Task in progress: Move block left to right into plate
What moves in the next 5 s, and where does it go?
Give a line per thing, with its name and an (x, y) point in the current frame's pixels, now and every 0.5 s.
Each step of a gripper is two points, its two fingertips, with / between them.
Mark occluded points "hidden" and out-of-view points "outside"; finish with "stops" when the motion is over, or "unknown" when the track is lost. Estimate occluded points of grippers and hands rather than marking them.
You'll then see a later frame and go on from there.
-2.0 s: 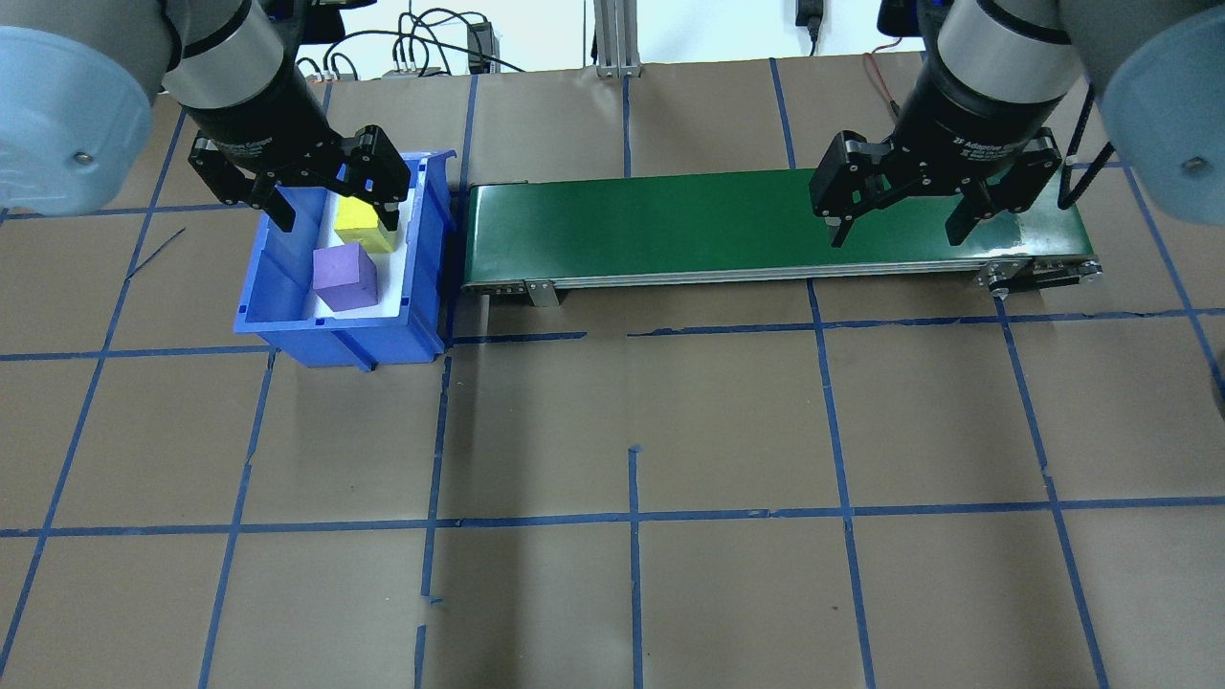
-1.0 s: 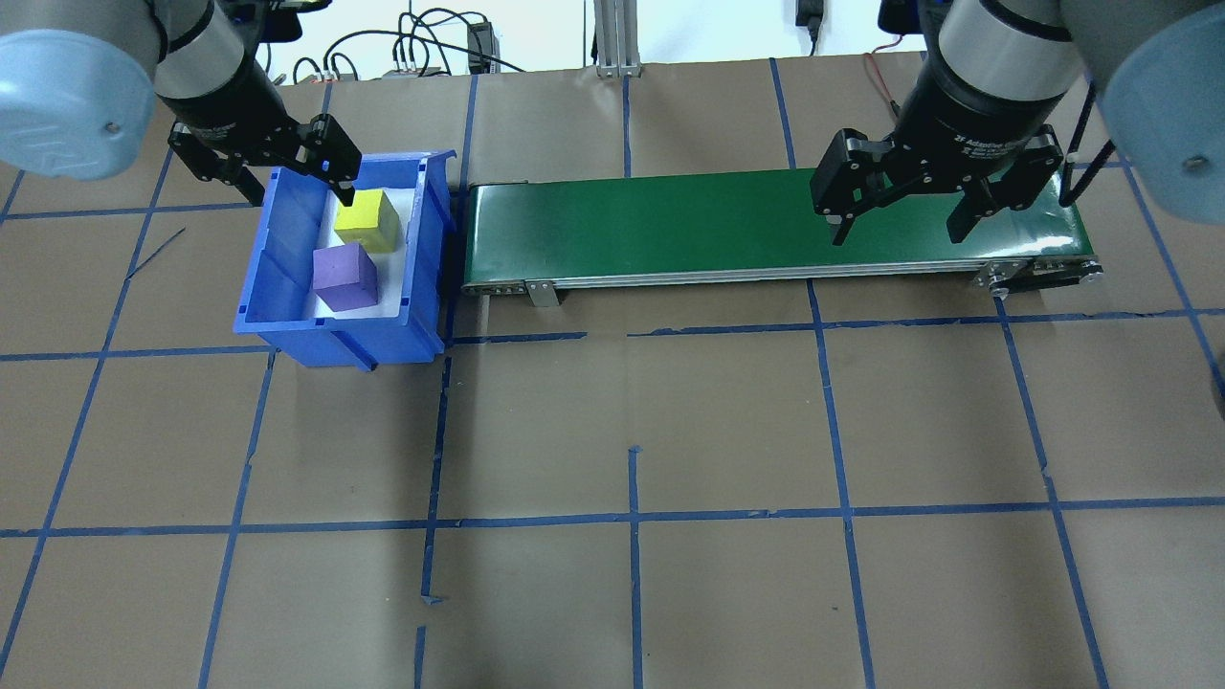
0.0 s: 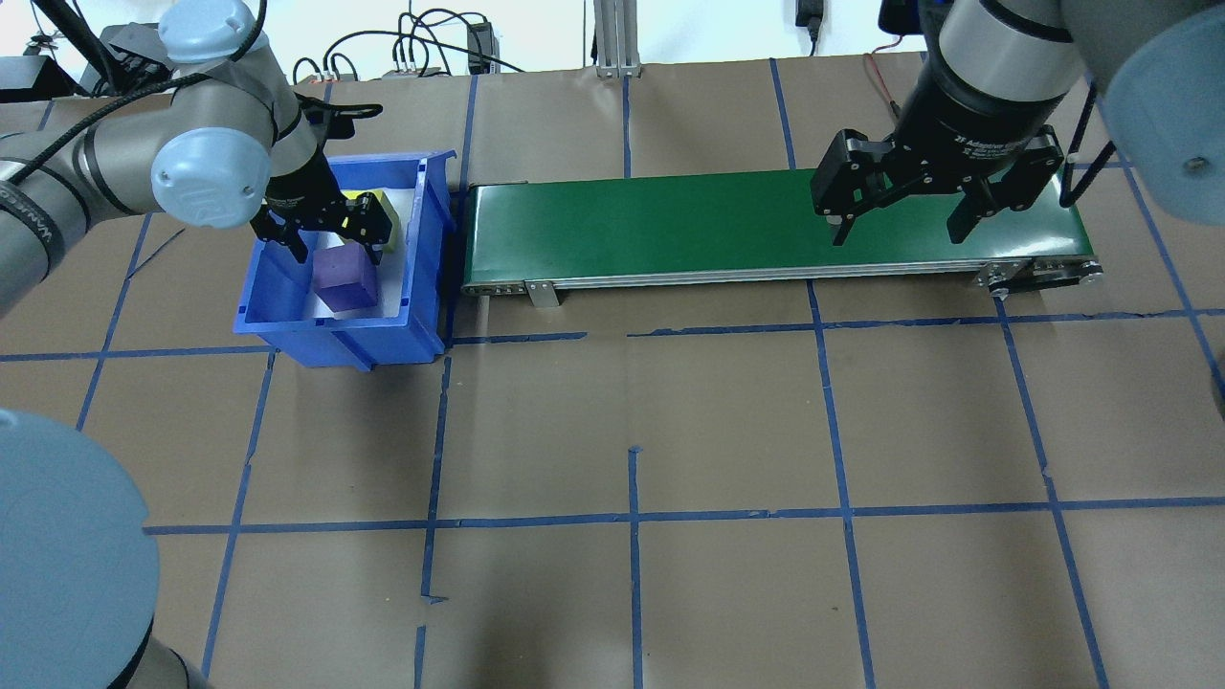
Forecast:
purple cube: (344, 278) (344, 277) (344, 268) (323, 188) (459, 185) (523, 213) (535, 215) (557, 216) (579, 216) (604, 216) (626, 214)
robot's left gripper: (306, 256)/(376, 258) (317, 275)/(376, 276) (335, 273)/(356, 273) (307, 189)/(331, 189) (451, 177)/(477, 174) (513, 218)/(543, 214) (497, 215)/(568, 206) (474, 189)/(547, 179) (336, 149)/(411, 143) (315, 173)/(385, 168) (334, 189)/(399, 186)

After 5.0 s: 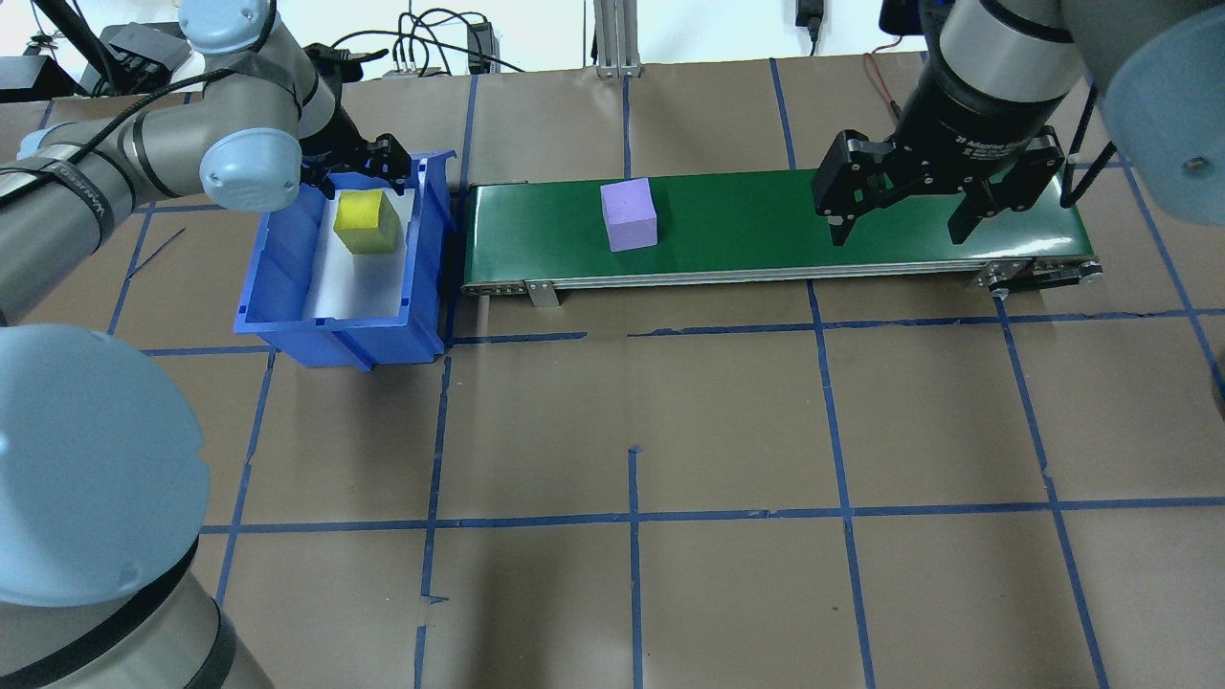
purple cube: (628, 214) (654, 213) (678, 212) (703, 211) (729, 210) (755, 208) (781, 207) (808, 207) (835, 205) (863, 203) (891, 202)
yellow cube: (367, 220) (373, 221) (361, 182) (404, 153) (475, 183) (508, 209) (537, 217) (563, 216) (592, 215) (618, 214) (645, 212)
robot's left gripper: (335, 191)/(400, 188) (371, 220)/(389, 220) (355, 186)/(373, 186) (375, 128)/(395, 127) (459, 185)/(510, 179) (460, 199)/(529, 191) (407, 152)/(486, 146) (291, 195)/(386, 185) (275, 216)/(374, 207) (258, 220)/(361, 211) (261, 222)/(362, 212)
robot's right gripper: (838, 236)/(949, 235) (838, 236)/(948, 235) (837, 236)/(948, 235) (838, 236)/(949, 235) (867, 217)/(979, 219) (1029, 189)/(1139, 195) (1096, 183)/(1190, 184) (1040, 181)/(1114, 182) (1030, 185)/(1100, 183) (1025, 188)/(1094, 186) (1010, 185)/(1075, 185)

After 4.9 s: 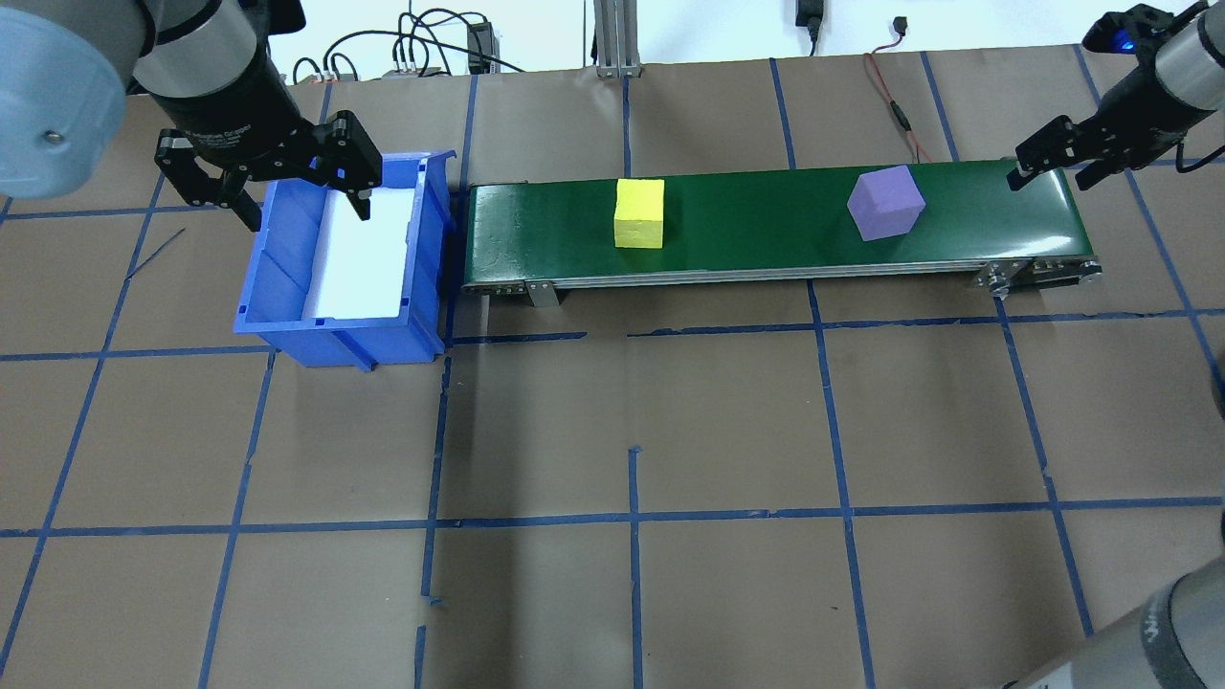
purple cube: (884, 203) (913, 201) (939, 200) (965, 199) (992, 199) (1025, 197) (1090, 190) (1187, 193) hidden hidden hidden
yellow cube: (639, 212) (667, 212) (692, 211) (718, 210) (744, 208) (771, 206) (796, 205) (821, 204) (847, 203) (873, 201) (898, 200)
robot's right gripper: (1012, 184)/(1078, 185) (1004, 187)/(1068, 188) (988, 184)/(1048, 187) (980, 185)/(1038, 191) (978, 187)/(1035, 194) (991, 199)/(1021, 201) (1069, 189)/(1092, 186) (1215, 211)/outside outside outside outside

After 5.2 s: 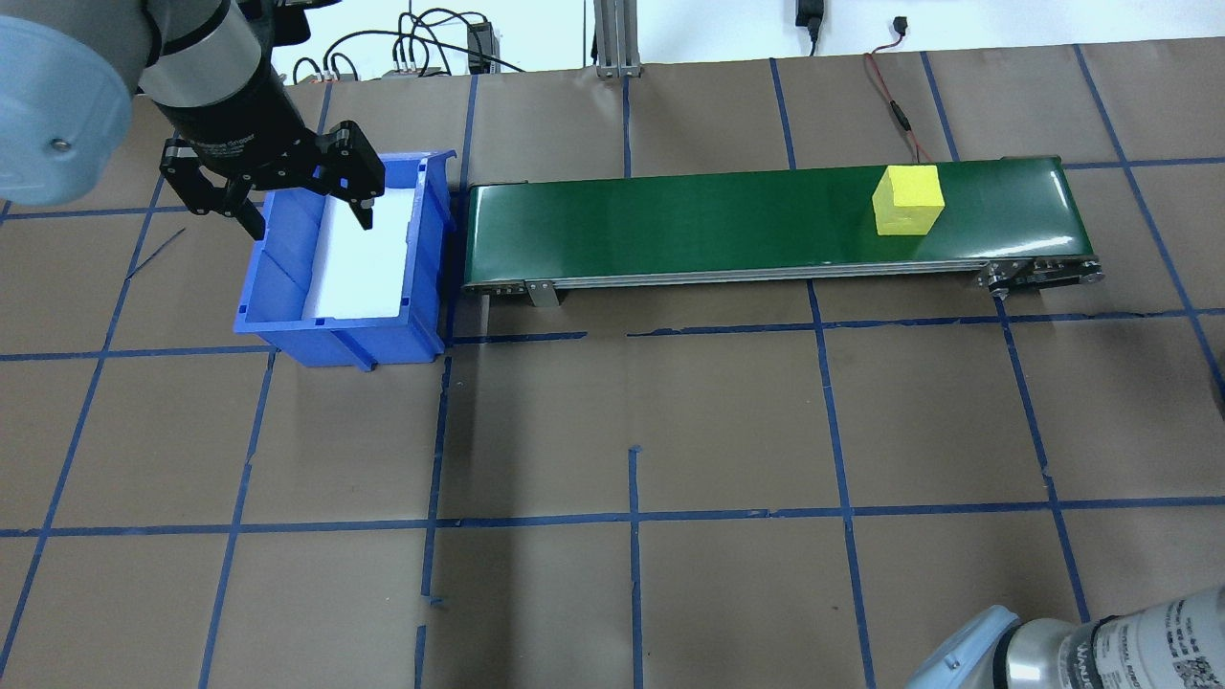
yellow cube: (907, 199) (934, 199) (958, 197) (984, 197) (1011, 195) (1043, 197) (1081, 204) (1180, 263) hidden hidden hidden
robot's right gripper: outside outside (1108, 175)/(1181, 189) (1052, 145)/(1113, 170) (1002, 148)/(1058, 175) (1006, 174)/(1027, 183) (1055, 187)/(1075, 190) (1156, 226)/(1179, 226) outside outside outside

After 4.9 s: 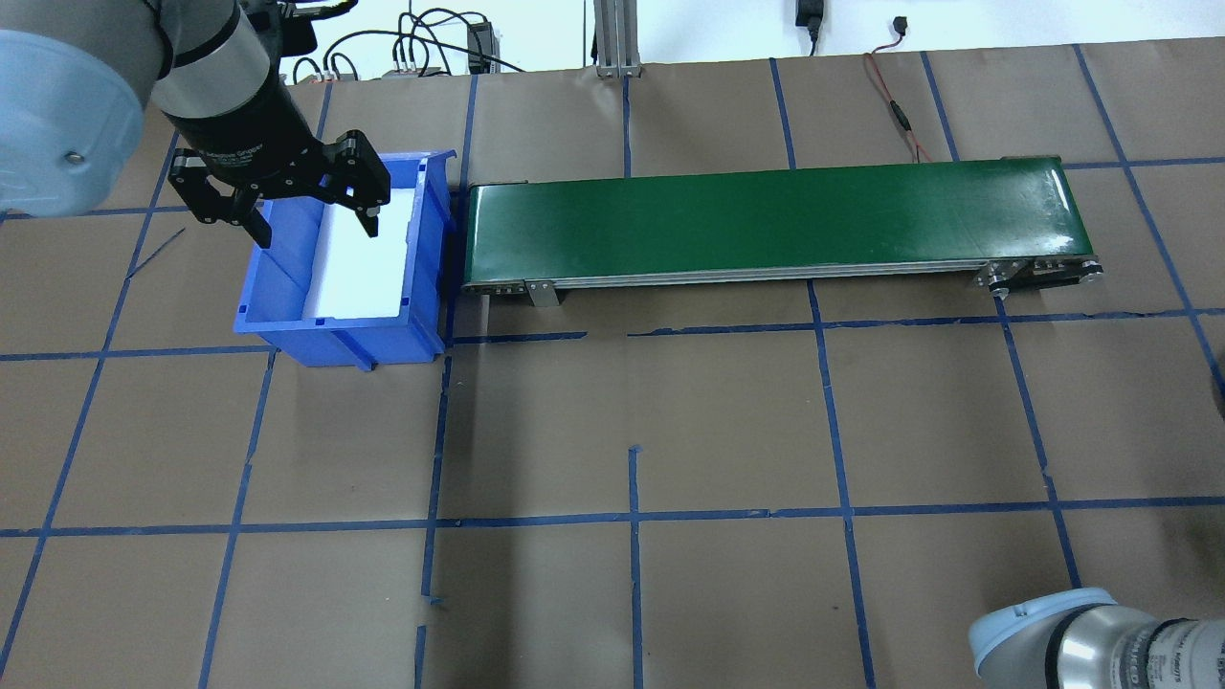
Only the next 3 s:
robot's right gripper: outside outside outside outside (1206, 306)/outside (1024, 263)/(1137, 270) (893, 196)/(998, 198)

